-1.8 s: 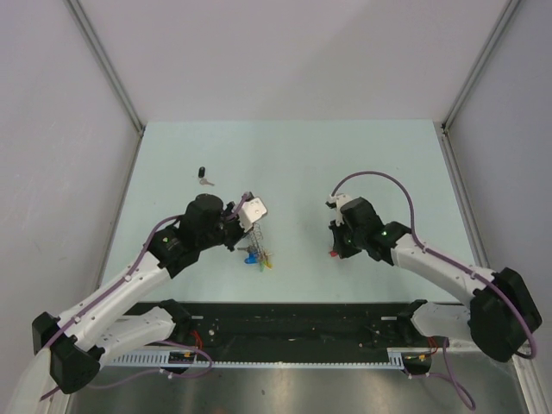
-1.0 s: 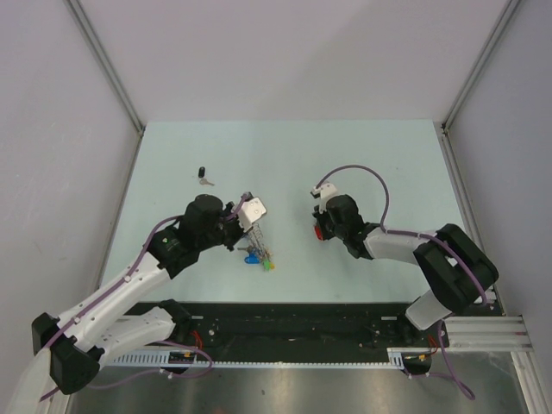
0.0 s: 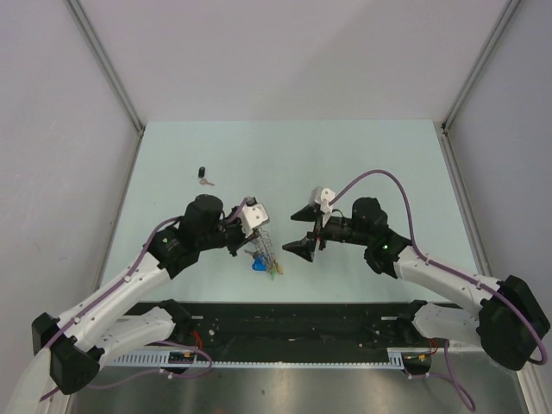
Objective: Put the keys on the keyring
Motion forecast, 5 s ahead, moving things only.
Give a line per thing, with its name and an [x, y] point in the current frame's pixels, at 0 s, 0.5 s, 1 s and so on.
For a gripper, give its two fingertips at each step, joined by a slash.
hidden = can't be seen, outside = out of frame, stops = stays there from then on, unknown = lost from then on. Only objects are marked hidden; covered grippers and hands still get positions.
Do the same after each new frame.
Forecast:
large metal keyring with tagged keys: [267, 250] [267, 251] [267, 252] [266, 251] [265, 252] [268, 256] [273, 256] stops
robot's left gripper: [259, 234]/[259, 234] [262, 238]/[262, 238] [262, 236]/[262, 236] [259, 232]/[259, 232] [261, 234]/[261, 234] [263, 240]/[263, 240] [271, 247]/[271, 247] [276, 239]/[276, 239] [271, 239]/[271, 239] stops
robot's right gripper: [283, 245]/[291, 217] [270, 254]/[271, 225] [268, 257]/[267, 237] [272, 263]/[271, 253] [271, 235]/[273, 227] [277, 229]/[281, 219] [319, 212]/[326, 207] [323, 226]/[331, 222] [319, 230]/[323, 228] [318, 230]/[320, 229] [316, 226]/[318, 225]

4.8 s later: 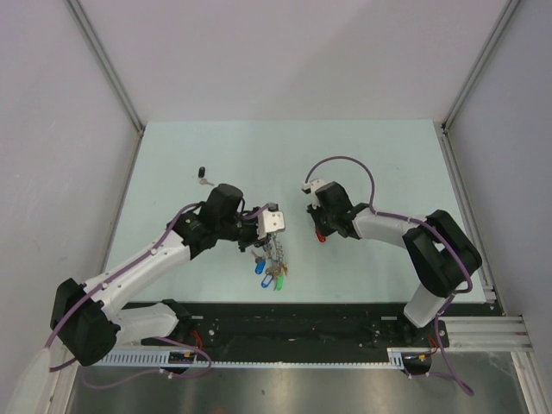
key with red tag: [320, 233] [320, 233] [320, 233] [320, 236] [306, 240] [293, 244] [290, 247] [287, 249] stops
robot's left gripper: [270, 238]/[270, 238] [270, 238]/[270, 238] [270, 238]/[270, 238] [270, 238]/[270, 238] [271, 239]/[271, 239] [273, 242]/[273, 242] [275, 244]/[275, 244] [277, 245]/[277, 245] stops
robot's right gripper: [317, 228]/[319, 227] [317, 226]/[319, 225] [317, 228]/[319, 227] [319, 229]/[319, 229] [307, 222]/[307, 222] [293, 238]/[293, 238] [289, 242]/[289, 242] [286, 245]/[286, 245] [285, 246]/[285, 246] stops

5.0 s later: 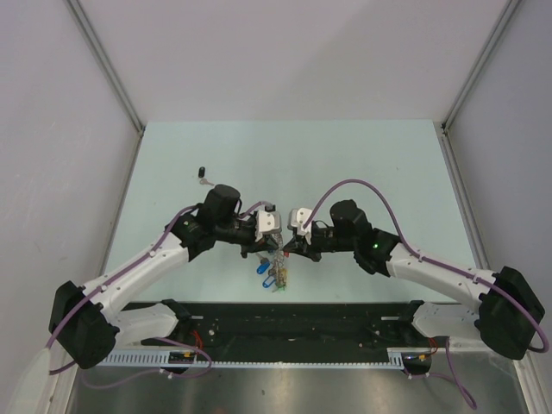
key with red tag: [285, 253] [284, 253] [284, 252] [287, 252] [288, 250] [289, 248] [289, 249] [288, 250] [288, 249] [288, 245] [289, 242]
robot's left gripper: [278, 248]/[278, 248] [278, 248]/[278, 248] [280, 248]/[280, 248] [282, 245]/[282, 245] [283, 243]/[283, 243] [283, 243]/[283, 243] [283, 243]/[283, 243] [283, 243]/[283, 243] [283, 244]/[283, 244] [282, 239]/[282, 239] [282, 234]/[282, 234]
robot's right gripper: [283, 249]/[283, 249] [282, 248]/[282, 248] [282, 250]/[283, 243] [293, 245]/[296, 234] [295, 248]/[296, 241] [291, 246]/[291, 242] [291, 244]/[291, 243] [290, 245]/[290, 245] [289, 244]/[289, 244] [290, 247]/[290, 246] [288, 243]/[294, 227]

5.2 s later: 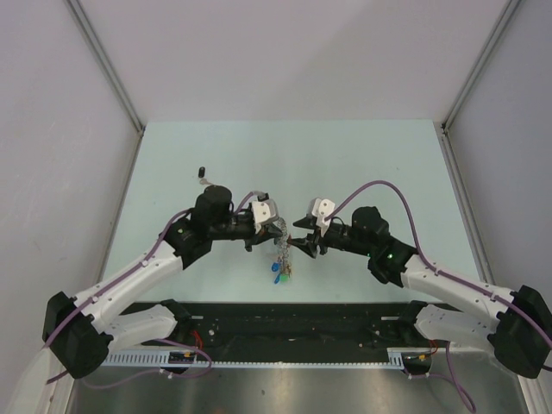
large metal keyring with tagged keys: [282, 249] [282, 248] [283, 247] [282, 247] [283, 247] [284, 248] [284, 248] [282, 248] [284, 248] [286, 250] [300, 265]
key with red tag: [289, 241] [288, 241] [286, 241] [284, 238] [285, 239] [287, 239] [287, 239] [285, 238] [286, 237] [295, 240] [314, 253]
robot's left gripper: [282, 234]/[282, 234] [282, 233]/[282, 233] [282, 231]/[282, 231] [281, 227]/[281, 227] [283, 229]/[283, 229] [283, 231]/[283, 231] [283, 232]/[283, 232] [282, 230]/[282, 230] [281, 227]/[281, 227] [276, 222]/[278, 224] [271, 216]/[279, 229]
robot's right gripper: [287, 240]/[293, 224] [288, 236]/[291, 226] [288, 233]/[288, 233] [287, 231]/[287, 231] [289, 232]/[289, 232] [289, 232]/[289, 232] [288, 232]/[288, 232] [288, 232]/[288, 232] [288, 231]/[288, 231] [291, 231]/[291, 231] [291, 226]/[291, 226]

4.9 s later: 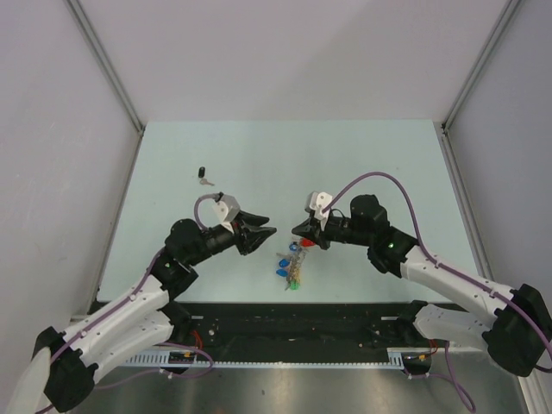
large metal keyring with tagged keys: [294, 260] [315, 276] [316, 276] [313, 276] [311, 268] [333, 222] [329, 224] [323, 230] [319, 234] stops
key with red tag: [306, 242] [332, 278] [332, 279] [332, 279] hidden hidden hidden hidden [335, 247] stops
robot's left gripper: [269, 219]/[275, 227] [272, 216]/[281, 231] [255, 213]/[270, 230] [248, 214]/[265, 232] [247, 215]/[264, 232] [246, 214]/[263, 232] [236, 208]/[256, 225] [217, 200]/[241, 214] [221, 201]/[245, 215] [225, 203]/[247, 217] [226, 203]/[248, 218]
robot's right gripper: [292, 230]/[292, 230] [297, 225]/[297, 225] [327, 259]/[337, 256] [335, 274]/[347, 275] [326, 272]/[328, 272] [344, 218]/[344, 218] [339, 212]/[339, 212] [298, 256]/[305, 247] [334, 243]/[347, 241] [336, 245]/[346, 248] [332, 241]/[339, 244]

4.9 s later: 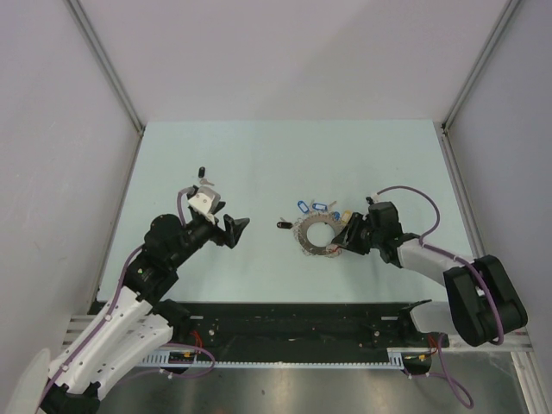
large metal keyring with tagged keys: [320, 234] [319, 233] [319, 233] [319, 233] [318, 233] [315, 238] [309, 240] [308, 239] [310, 238] [308, 241] [314, 239]
key with red tag: [334, 248] [330, 248] [331, 248] [330, 248] [329, 248] [312, 206] [307, 204] [303, 201] [305, 200] [303, 203] [303, 206]
robot's left gripper: [226, 203]/[248, 218] [226, 203]/[249, 218] [228, 204]/[250, 219] [228, 204]/[250, 219] [229, 205]/[251, 220] [245, 210]/[263, 229] [270, 214]/[287, 234] [286, 212]/[302, 229] [297, 214]/[309, 228] [298, 211]/[310, 227] [297, 213]/[305, 236]
robot's right gripper: [333, 241]/[340, 244] [329, 241]/[335, 244] [327, 240]/[333, 242] [320, 241]/[327, 242] [322, 244]/[322, 244] [318, 217]/[318, 217] [304, 203]/[304, 203] [302, 202]/[302, 202] [304, 202]/[304, 202] [302, 205]/[302, 205] [300, 210]/[300, 210]

